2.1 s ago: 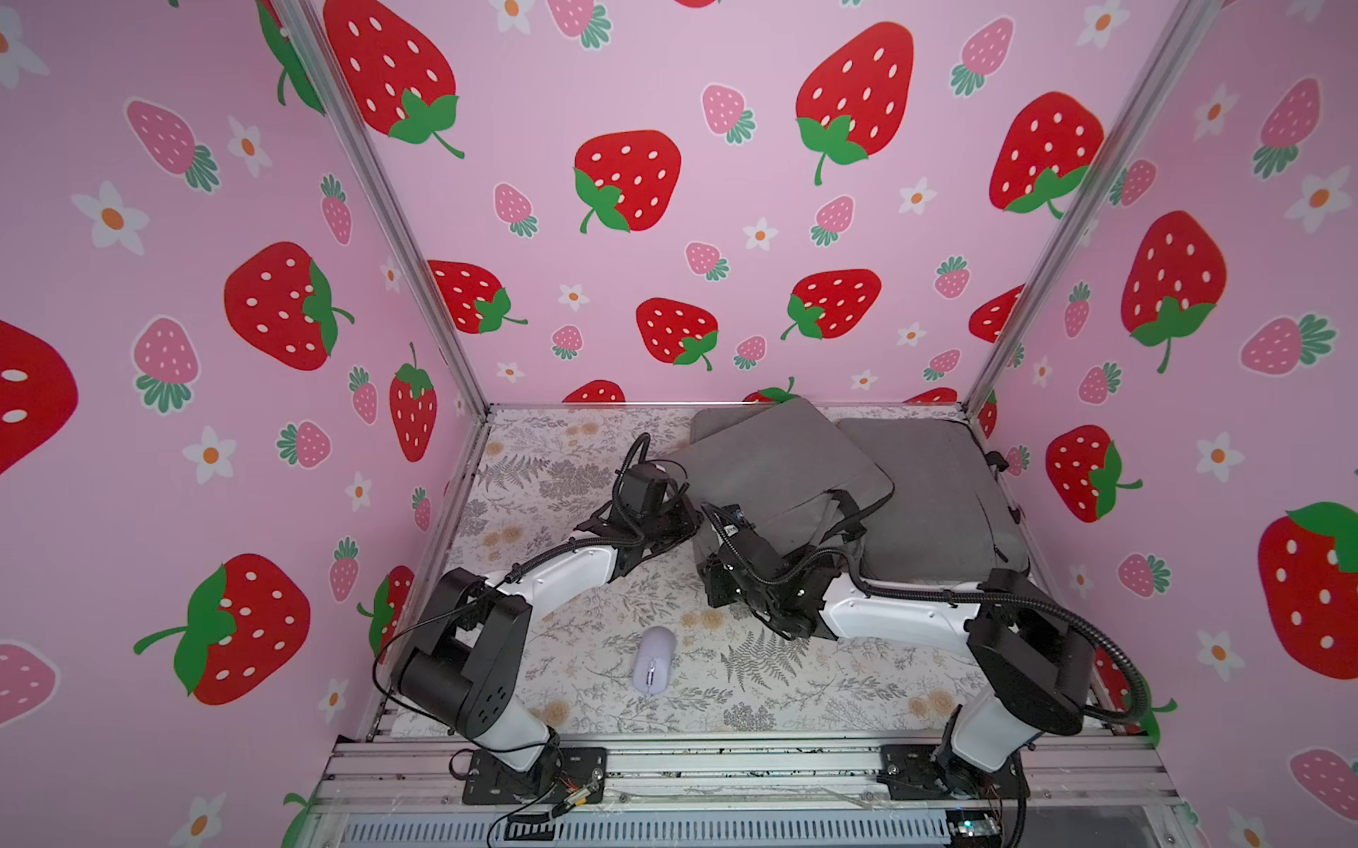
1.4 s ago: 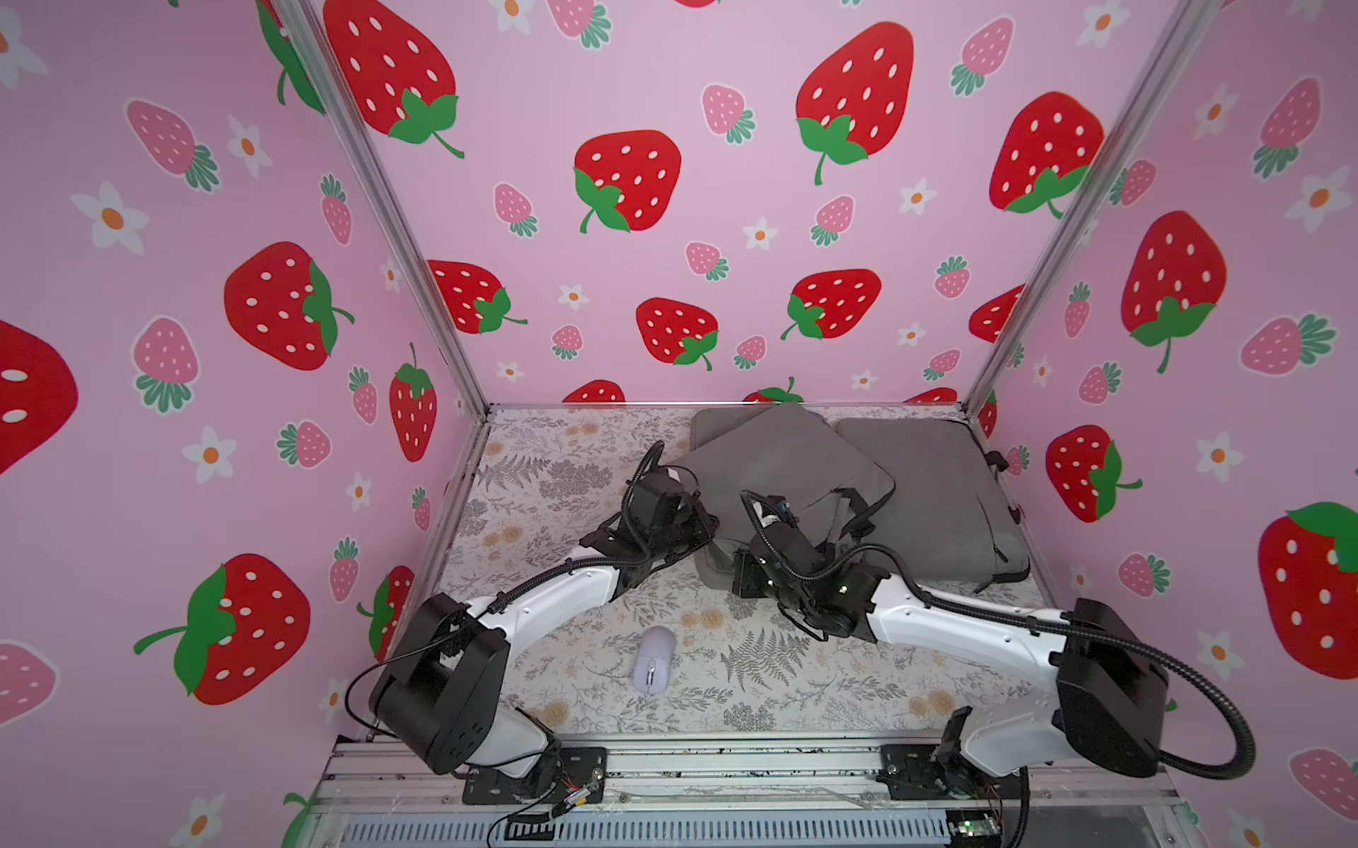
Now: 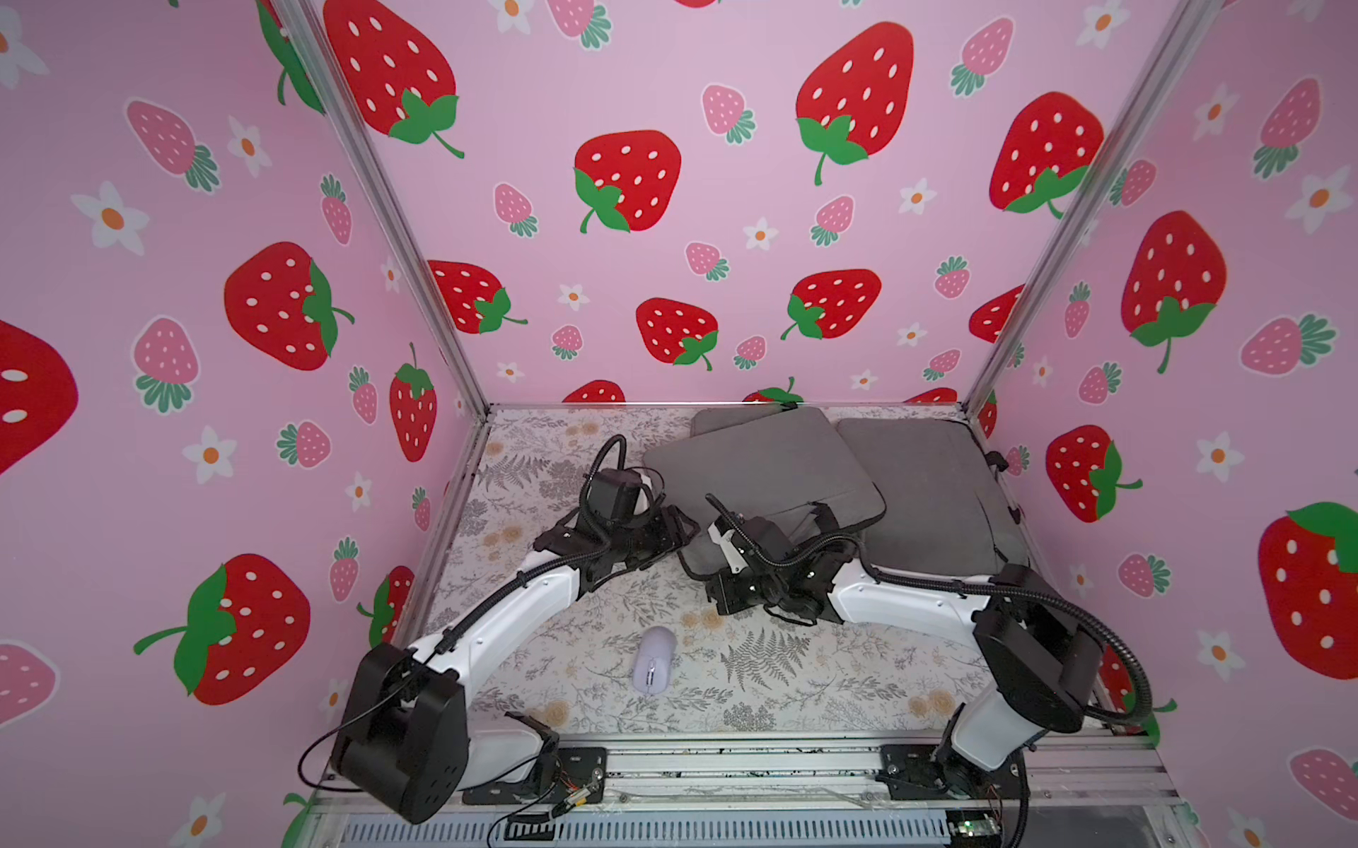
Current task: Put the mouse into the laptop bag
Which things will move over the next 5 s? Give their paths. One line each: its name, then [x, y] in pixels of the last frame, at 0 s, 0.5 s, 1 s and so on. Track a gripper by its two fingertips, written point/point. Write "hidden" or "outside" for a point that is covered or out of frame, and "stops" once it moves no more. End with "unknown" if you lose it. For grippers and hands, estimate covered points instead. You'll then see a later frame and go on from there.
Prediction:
grey zippered laptop bag: [764, 485] [764, 485] [767, 485] [772, 483] [761, 486] [723, 499] [711, 505] [711, 505] [707, 503] [702, 499] [679, 514]
robot's left gripper: [673, 542]/[698, 527] [703, 584]/[707, 583] [661, 554]/[661, 554] [700, 577]/[731, 569] [715, 561]/[716, 561] [642, 564]/[643, 563] [614, 579]/[647, 558] [622, 581]/[660, 563] [644, 570]/[687, 566] [675, 546]/[721, 557] [705, 529]/[706, 529]
robot's right gripper: [707, 591]/[707, 591] [713, 585]/[713, 585] [764, 578]/[764, 578] [762, 596]/[762, 596] [761, 583]/[761, 583] [846, 545]/[846, 545] [832, 536]/[849, 538] [744, 568]/[771, 567] [727, 562]/[731, 562] [731, 540]/[731, 540] [753, 531]/[753, 531]

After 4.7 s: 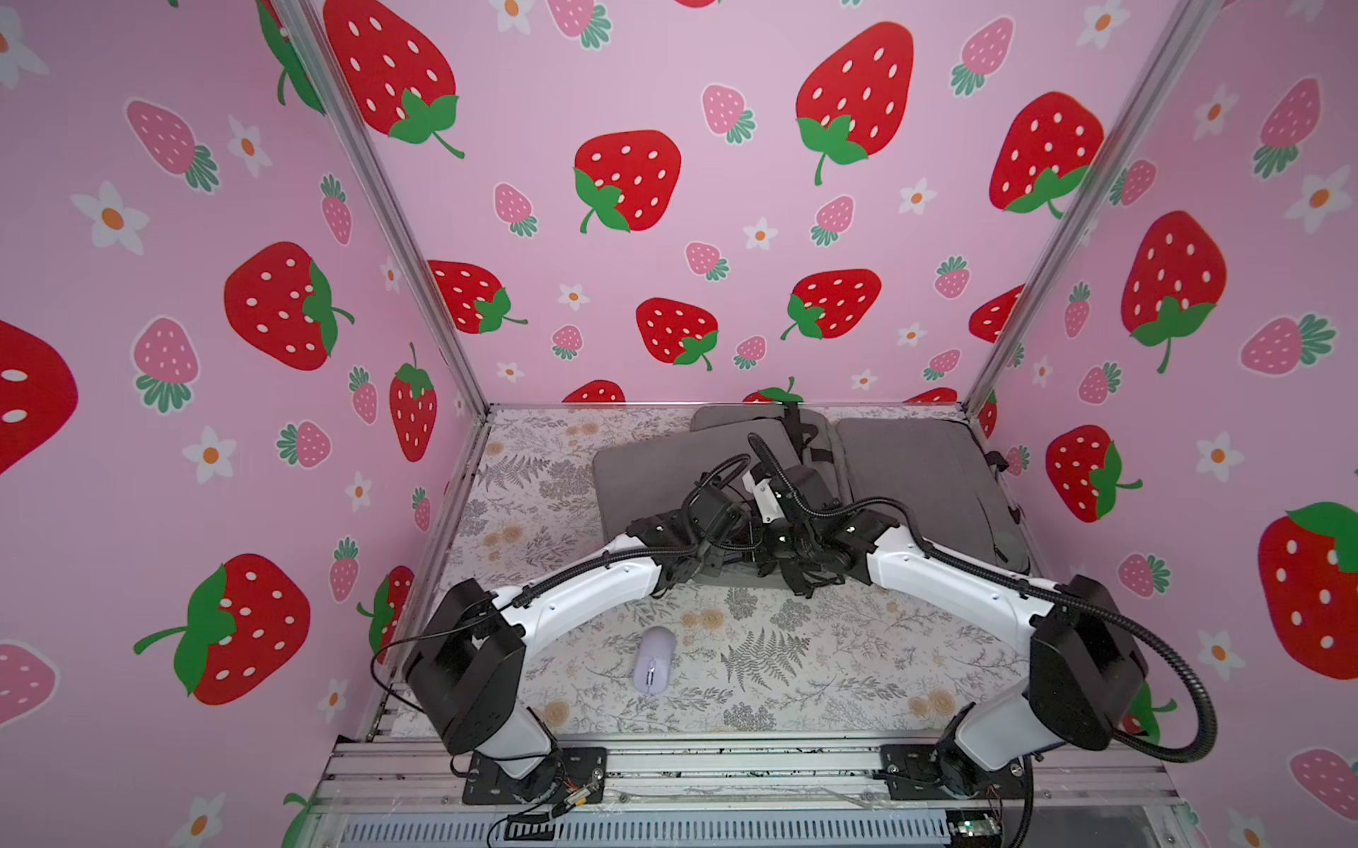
lavender computer mouse: [654, 659] [654, 659] [654, 659] [654, 659] [654, 659] [652, 659] [650, 659] [646, 662] [637, 665] [634, 656] [638, 622]
grey zippered laptop bag: [702, 498] [663, 525] [624, 552] [597, 563] [590, 549] [594, 538] [598, 528] [601, 523] [606, 520] [603, 521] [597, 535]
robot's left gripper: [685, 536]/[714, 544] [698, 520]/[699, 520] [646, 505]/[646, 505] [602, 514]/[603, 514] [589, 484]/[589, 484] [589, 472]/[589, 472] [605, 455]/[606, 455] [589, 470]/[590, 470] [584, 471]/[585, 471] [585, 468]/[586, 468] [578, 480]/[579, 480]
robot's right gripper: [734, 538]/[735, 538] [761, 549]/[772, 548] [745, 546]/[761, 541] [697, 519]/[711, 513] [688, 612]/[720, 575] [664, 693]/[695, 644] [630, 693]/[658, 643] [645, 706]/[679, 661] [607, 689]/[641, 646] [636, 674]/[659, 643] [691, 669]/[710, 645]

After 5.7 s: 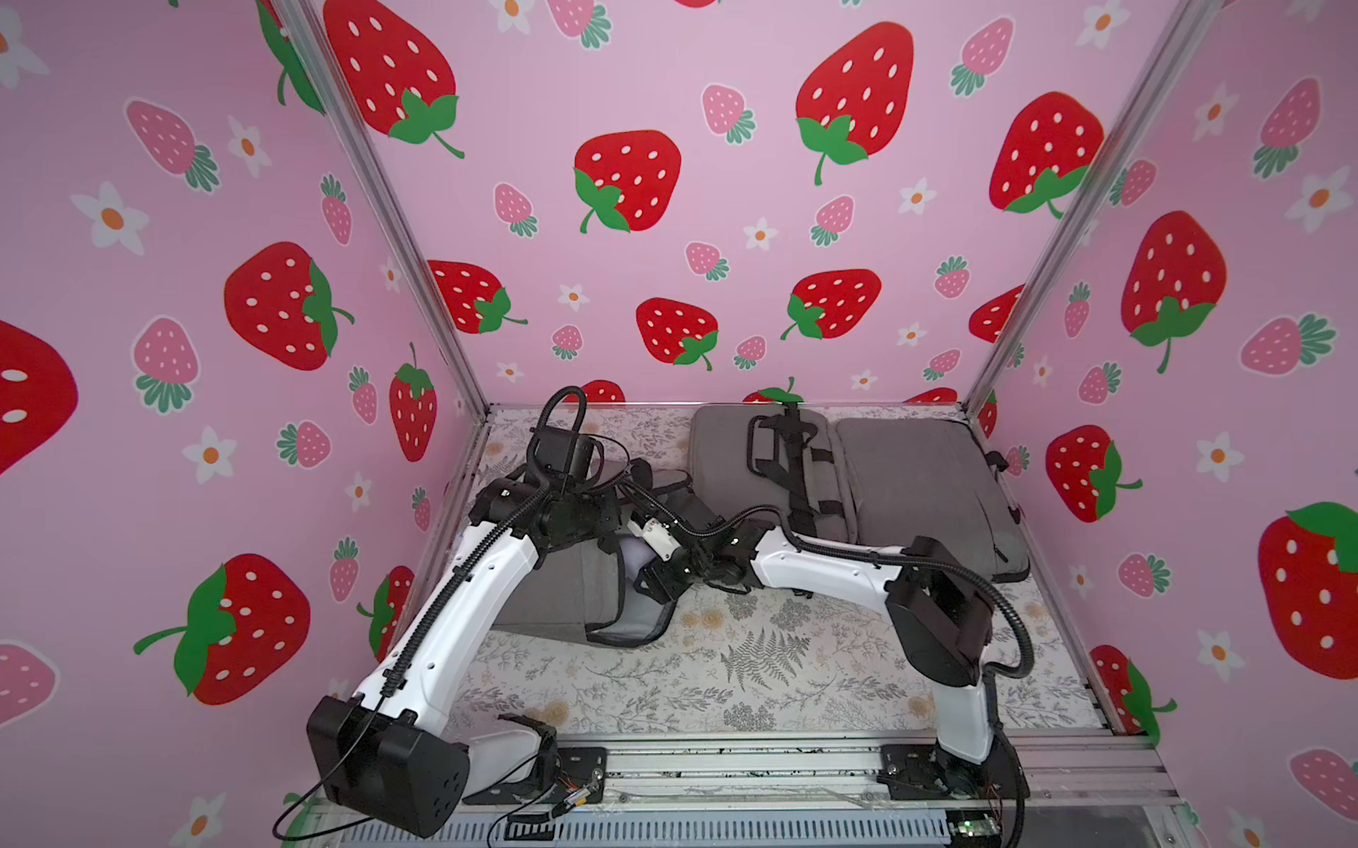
lavender computer mouse: [645, 568] hidden hidden [641, 606] [641, 606] hidden hidden hidden hidden hidden hidden
robot's left gripper: [608, 516]/[609, 516] [632, 540]/[633, 539] [630, 548]/[631, 548] [629, 551]/[629, 551] [630, 551]/[631, 551] [627, 560]/[628, 559] [610, 562]/[639, 543] [563, 656]/[604, 620] [557, 670]/[598, 628] [563, 671]/[591, 635] [542, 660]/[564, 625]
robot's right gripper: [637, 586]/[658, 570] [622, 596]/[643, 585] [620, 617]/[651, 598] [676, 578]/[679, 576] [647, 578]/[647, 578] [628, 606]/[628, 606] [670, 599]/[670, 599] [687, 564]/[698, 559] [661, 487]/[683, 481] [644, 478]/[664, 474] [660, 502]/[661, 502]

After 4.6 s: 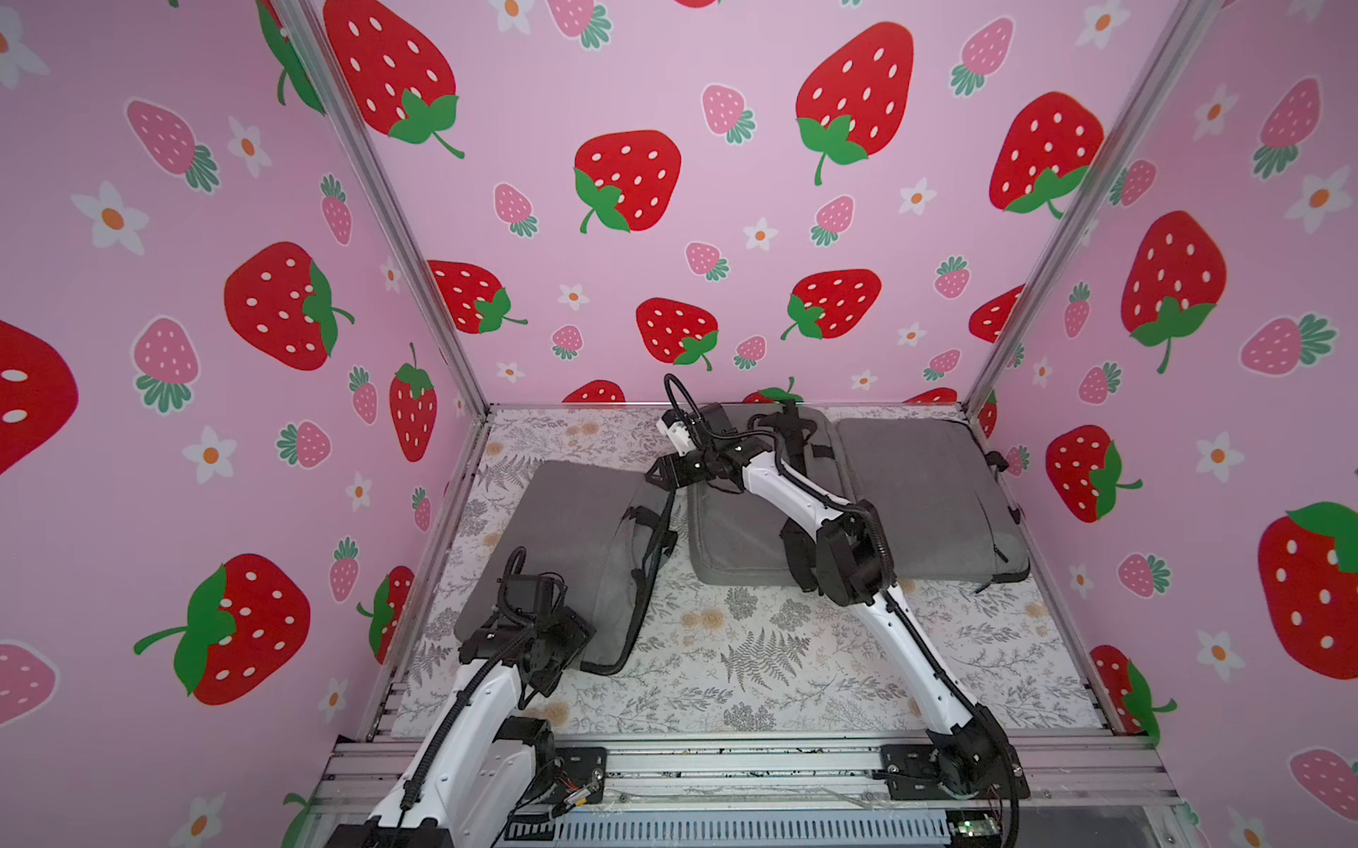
grey zippered laptop bag: [571, 560] [573, 566] [572, 567] [569, 568] [569, 568] [569, 566] [569, 566] [575, 545] [581, 524] stops
grey bag with black straps: [770, 494] [772, 507] [777, 513] [779, 515] [777, 516] [770, 517] [769, 517] [773, 522] stops
robot's left gripper: [560, 669]/[586, 632] [535, 658]/[556, 624] [469, 596]/[489, 557] [496, 529]/[516, 497] [630, 564]/[668, 551] [594, 659]/[637, 639] [553, 683]/[588, 648] [548, 644]/[580, 610] [554, 605]/[584, 575] [604, 639]/[634, 621] [668, 587]/[699, 581]
robot's right gripper: [645, 480]/[662, 476] [664, 508]/[666, 507] [673, 546]/[674, 545] [669, 594]/[688, 585] [685, 535]/[707, 529] [667, 538]/[687, 533] [652, 545]/[674, 538] [666, 557]/[683, 553] [668, 569]/[690, 565] [685, 549]/[691, 550] [689, 553]/[689, 553]

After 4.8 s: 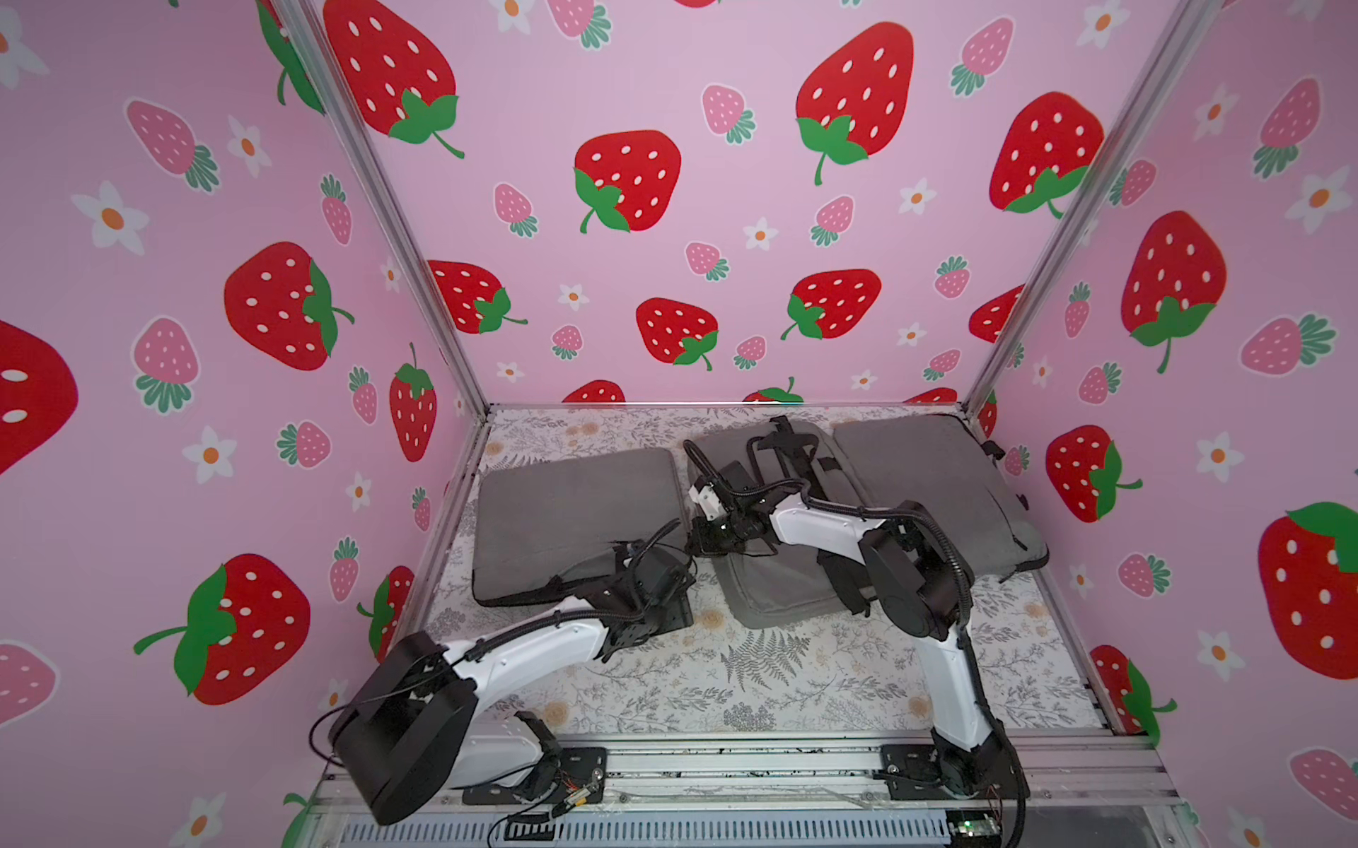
robot's left gripper: [646, 616]/[684, 605] [681, 581]/[701, 578] [683, 574]/[683, 574] [666, 583]/[666, 583] [653, 584]/[653, 584] [687, 577]/[688, 577] [683, 575]/[683, 575] [678, 576]/[679, 576] [672, 577]/[672, 576] stops
robot's right gripper: [688, 550]/[689, 551] [689, 553]/[689, 553] [692, 548]/[692, 548] [695, 537]/[696, 537] [683, 529]/[683, 529] [690, 523]/[706, 525] [695, 536]/[715, 540] [706, 538]/[722, 540] [685, 581]/[699, 585] [673, 567]/[689, 574] [696, 548]/[697, 548]

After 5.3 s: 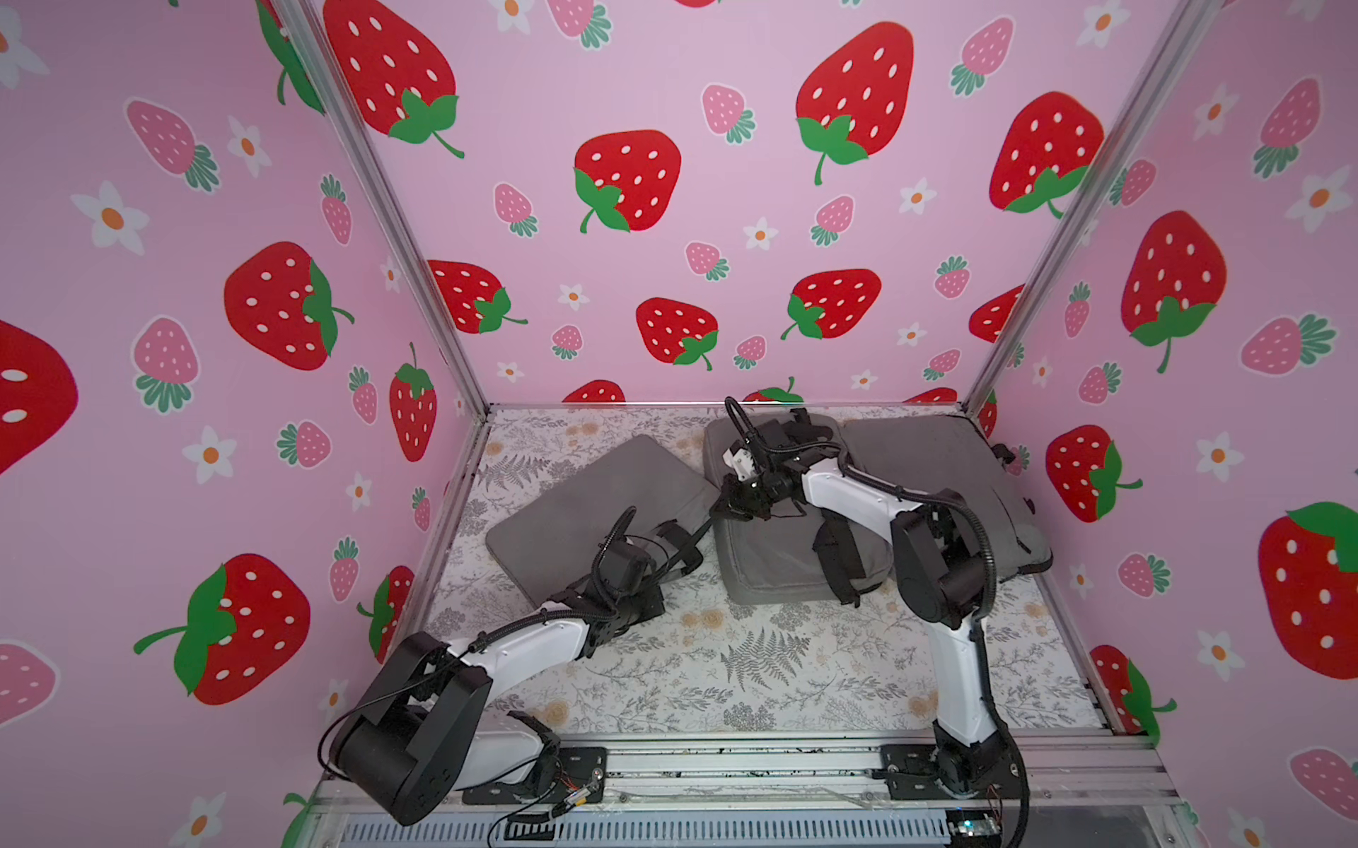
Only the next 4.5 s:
robot's left gripper: [652, 596]/[652, 596] [630, 626]/[631, 626] [646, 630]/[647, 630] [647, 628]/[648, 628] [647, 627]/[647, 626] [644, 629]/[645, 628] [647, 634]/[648, 634] [654, 633]/[654, 633] [652, 628]/[652, 628] [623, 630]/[636, 624]
robot's right gripper: [714, 511]/[715, 512] [709, 467]/[710, 467] [685, 478]/[701, 480] [681, 552]/[704, 550] [638, 591]/[654, 592] [678, 567]/[678, 567] [683, 553]/[700, 556] [653, 613]/[672, 614] [671, 602]/[672, 602] [689, 598]/[696, 598]

